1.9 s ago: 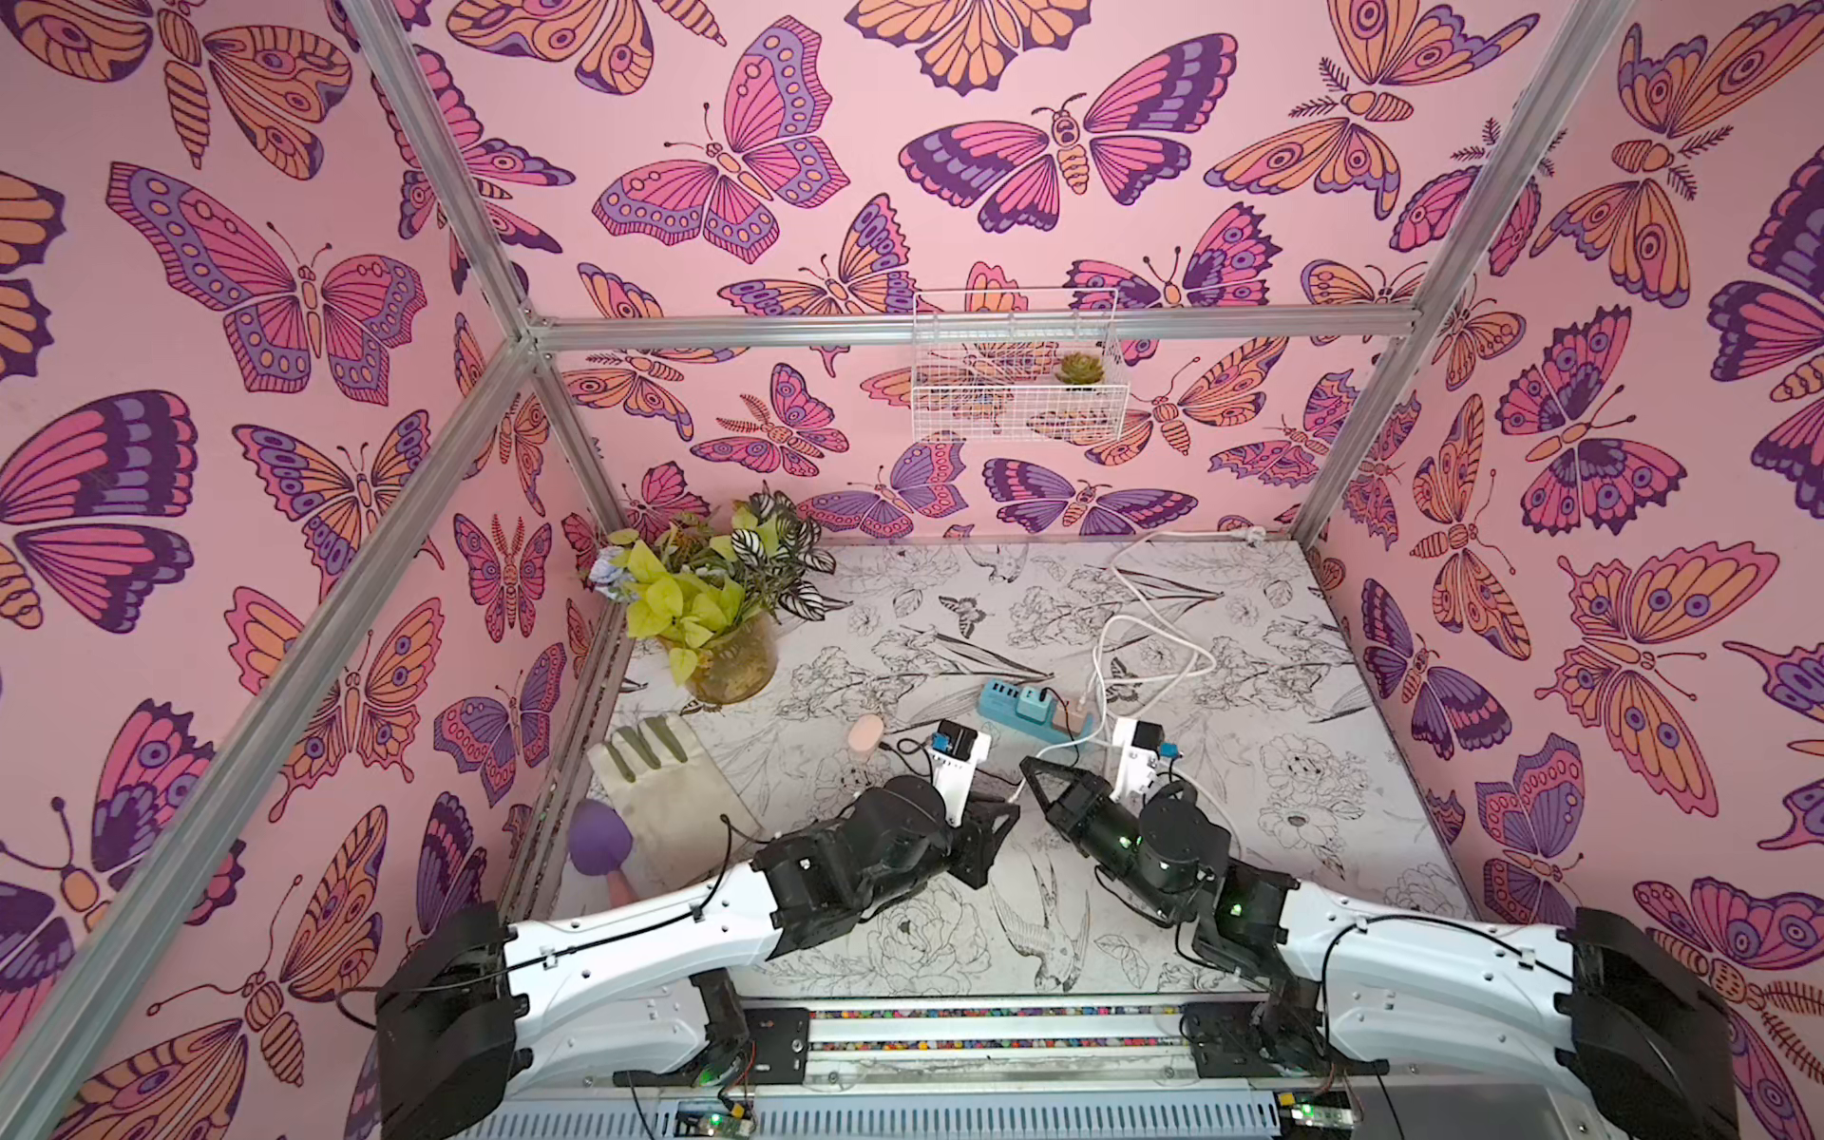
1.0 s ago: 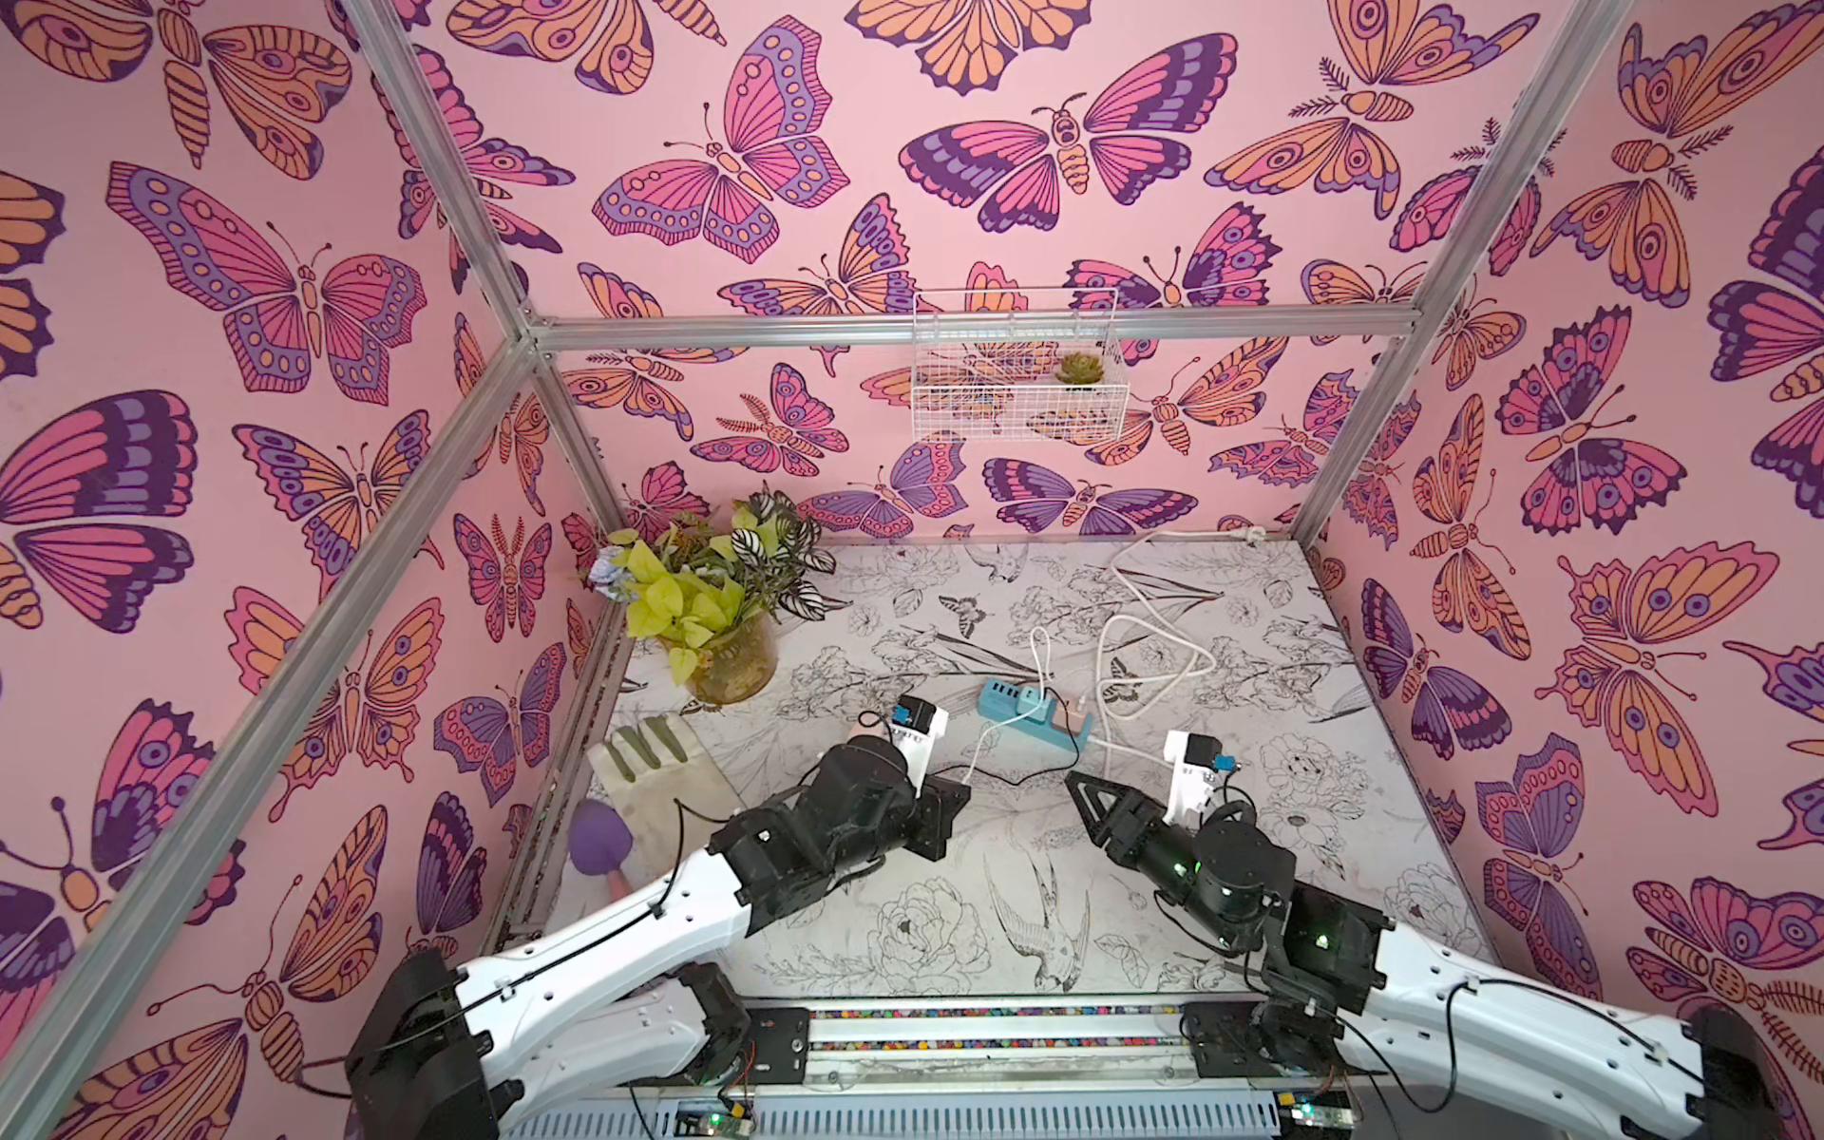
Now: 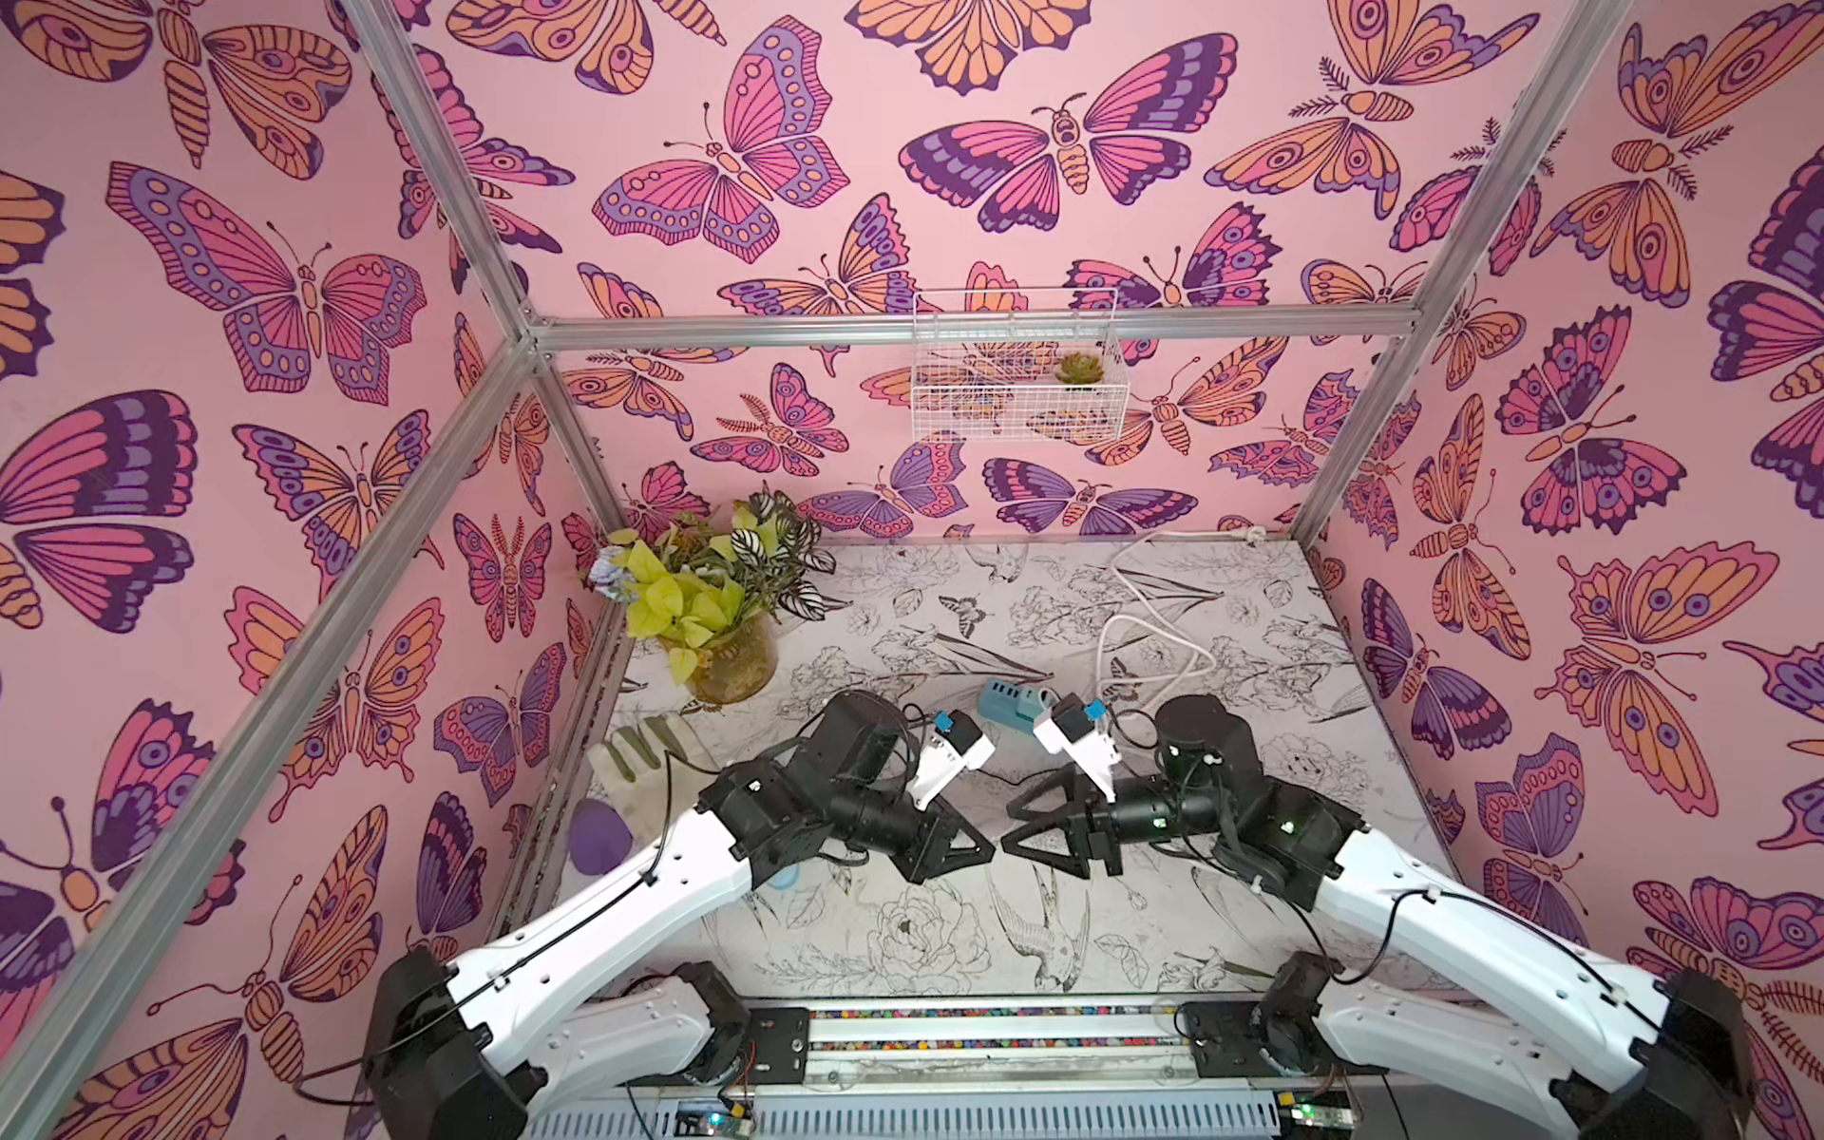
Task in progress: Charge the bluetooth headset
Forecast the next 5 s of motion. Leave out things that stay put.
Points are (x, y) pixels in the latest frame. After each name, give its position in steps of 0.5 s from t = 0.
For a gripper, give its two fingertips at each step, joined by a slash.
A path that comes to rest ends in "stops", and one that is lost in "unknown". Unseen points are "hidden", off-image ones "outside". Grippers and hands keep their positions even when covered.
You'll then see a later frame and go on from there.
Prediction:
blue earbud case: (778, 872) (778, 872) (778, 872) (778, 872) (778, 872) hidden hidden hidden hidden (807, 844) (812, 846)
robot's left gripper: (989, 852)/(991, 854) (991, 865)/(993, 867) (991, 863)/(993, 866) (968, 832)/(991, 858) (845, 780)/(904, 786) (769, 853)/(832, 824) (757, 873)/(814, 832) (801, 864)/(848, 825) (775, 836)/(834, 801) (781, 815)/(845, 801) (793, 836)/(854, 826)
robot's right gripper: (1004, 843)/(1009, 812) (1001, 866)/(1000, 836) (1001, 864)/(999, 854) (1000, 848)/(1000, 845) (993, 831)/(994, 829) (973, 837)/(974, 834) stops

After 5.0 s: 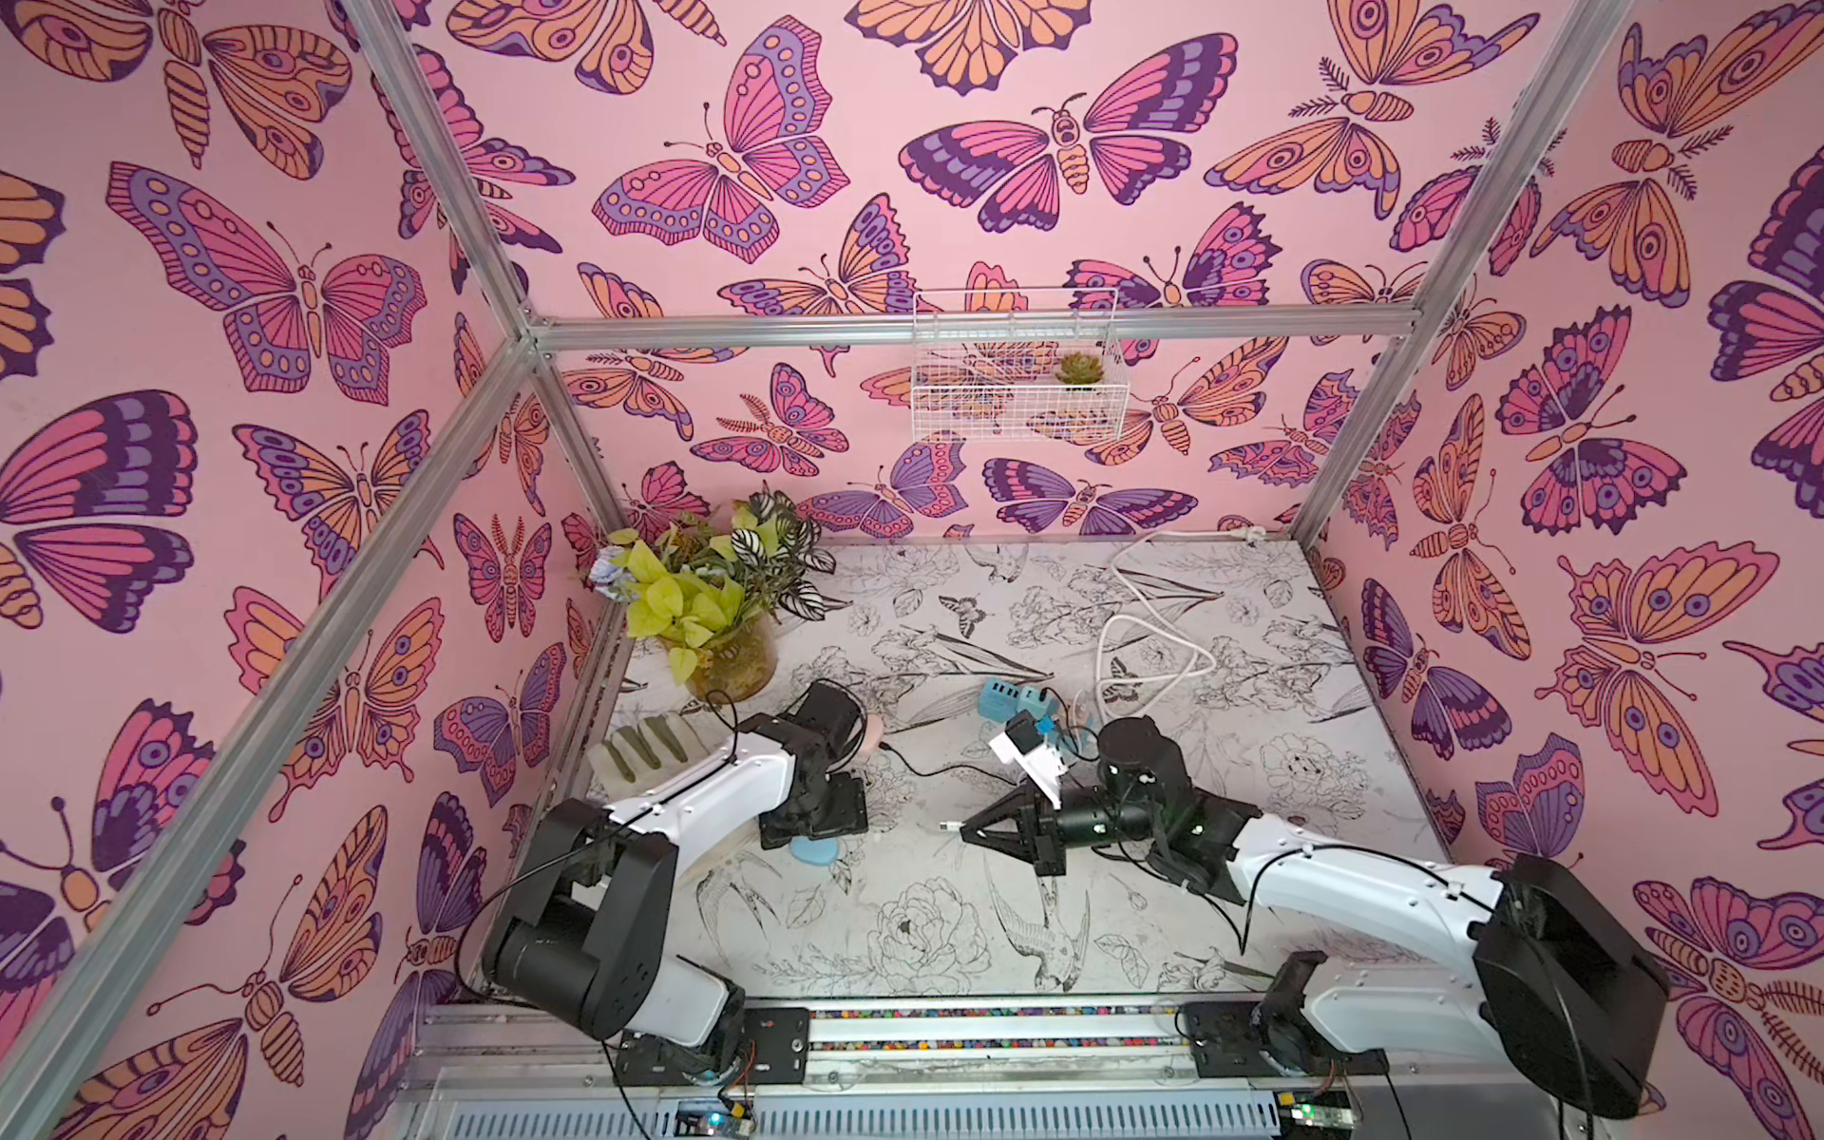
white charging cable: (1032, 775) (1032, 775) (1032, 775) (1034, 773) (1057, 759) (1068, 751) (1060, 755) (1048, 764) stops
blue earbud case: (812, 846) (826, 852) (832, 852) hidden hidden (909, 758) (920, 800) (929, 820) stops
robot's left gripper: (793, 836)/(854, 826) (805, 847)/(863, 843) (806, 856)/(859, 854) (813, 856)/(859, 854) (851, 783)/(895, 792) (893, 741)/(927, 772) (916, 771)/(933, 821) stops
robot's right gripper: (963, 834)/(964, 832) (963, 834)/(964, 831) (963, 833)/(964, 831) (965, 831)/(965, 829) (1005, 794)/(1006, 792) (1023, 780)/(1025, 779) (1006, 789)/(1007, 788) (984, 803)/(986, 802) (972, 797)/(973, 796) stops

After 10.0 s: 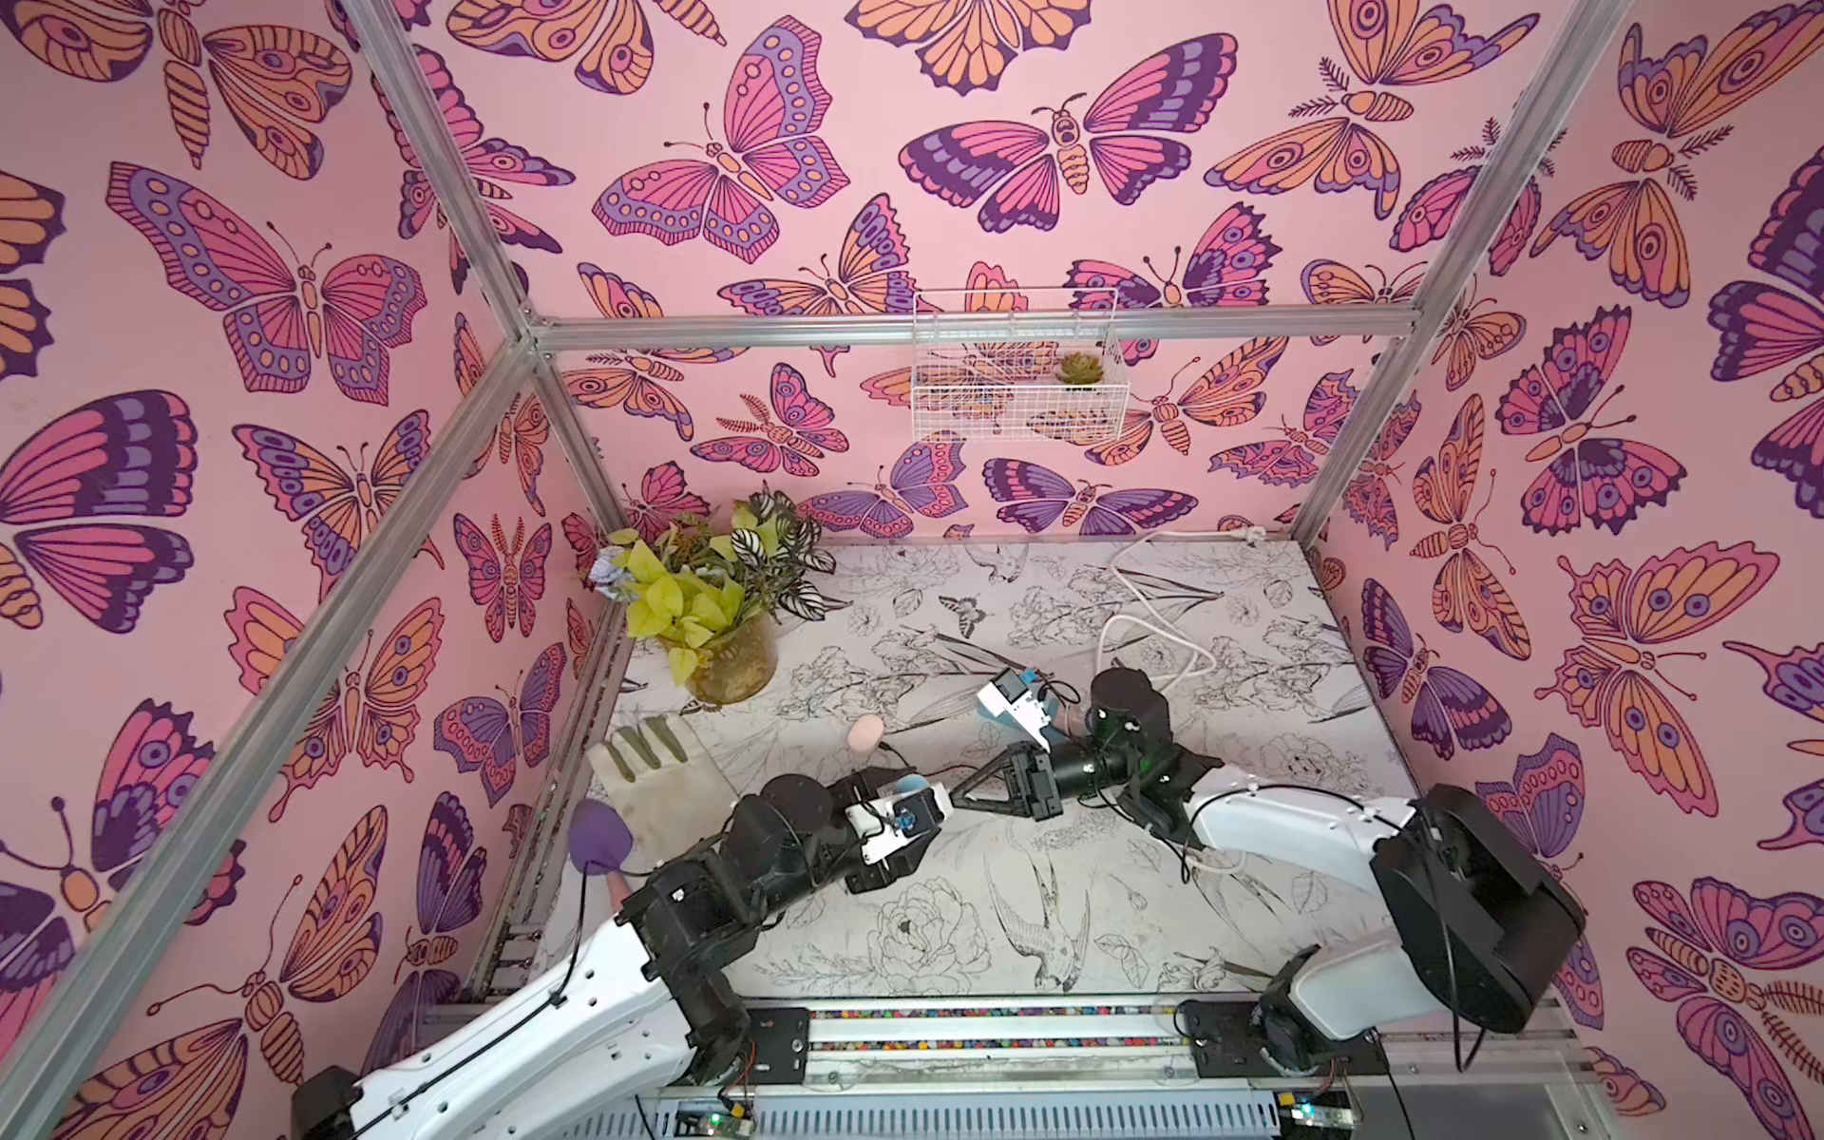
white charging cable: (1026, 761) (1034, 761) (1030, 761) (1025, 761) (1021, 759) (1020, 758) (1011, 776) (1004, 772) (987, 756) (975, 744) (966, 738)
robot's left gripper: (915, 773)/(937, 826) (932, 768)/(953, 823) (926, 769)/(948, 824) (921, 771)/(943, 825) (918, 767)/(942, 821) (915, 767)/(939, 819) (938, 772)/(959, 827) (934, 765)/(959, 817) (888, 773)/(925, 807) (857, 789)/(899, 810) (858, 807)/(900, 820)
robot's right gripper: (952, 801)/(952, 800) (973, 796)/(972, 795) (961, 798)/(961, 797) (953, 800)/(953, 799) (949, 797)/(948, 796) (943, 801)/(943, 800) (974, 781)/(972, 774) (1003, 768)/(1004, 757) (1028, 790)/(1031, 776) (1039, 797)/(1043, 782) (1046, 794)/(1050, 779)

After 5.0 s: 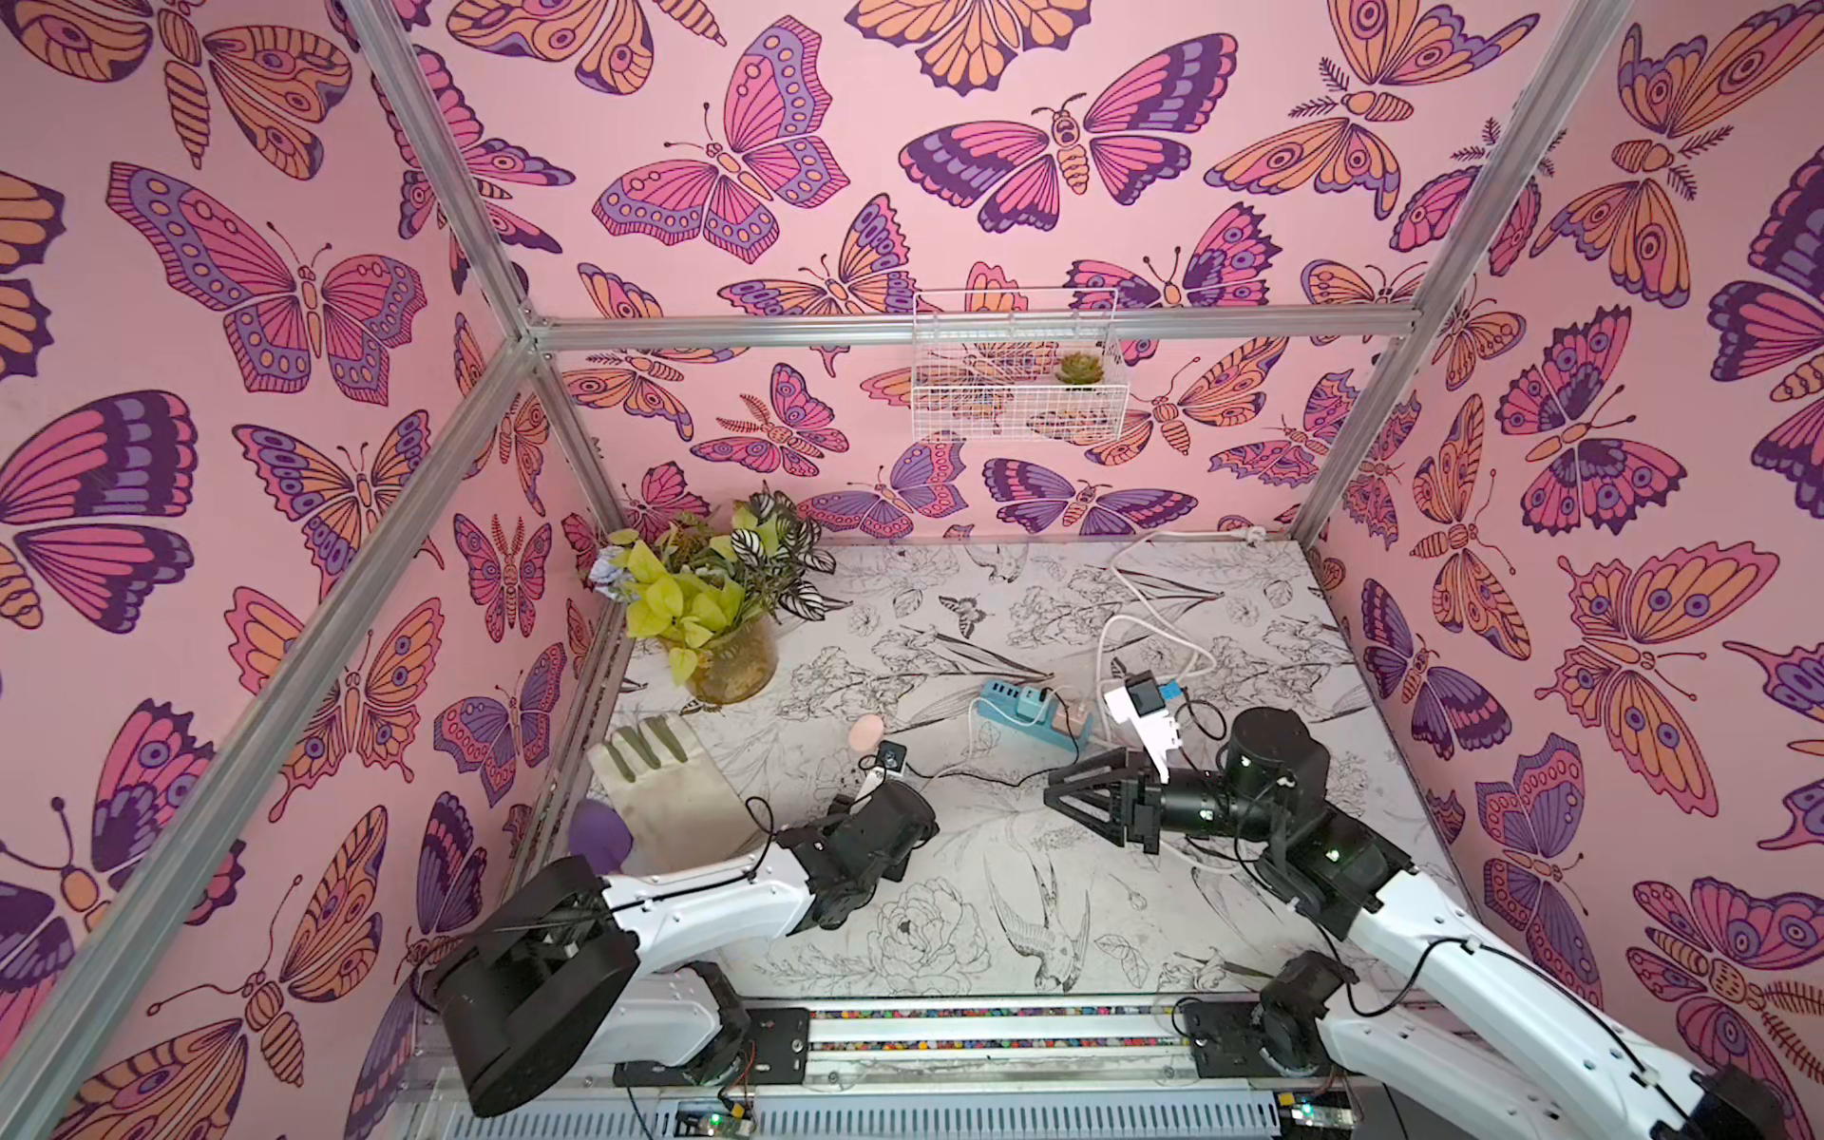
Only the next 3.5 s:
robot's left gripper: (858, 807)/(900, 820) (852, 811)/(897, 821) (848, 810)/(903, 822) (783, 753)/(862, 746) (701, 735)/(781, 718) (674, 735)/(747, 714) (699, 738)/(769, 727) (702, 702)/(772, 694)
robot's right gripper: (1046, 794)/(1050, 779) (1047, 791)/(1053, 777) (1048, 792)/(1055, 779) (1091, 750)/(1138, 743) (1204, 710)/(1276, 739) (1245, 739)/(1325, 765) (1202, 714)/(1276, 727) (1198, 686)/(1271, 698)

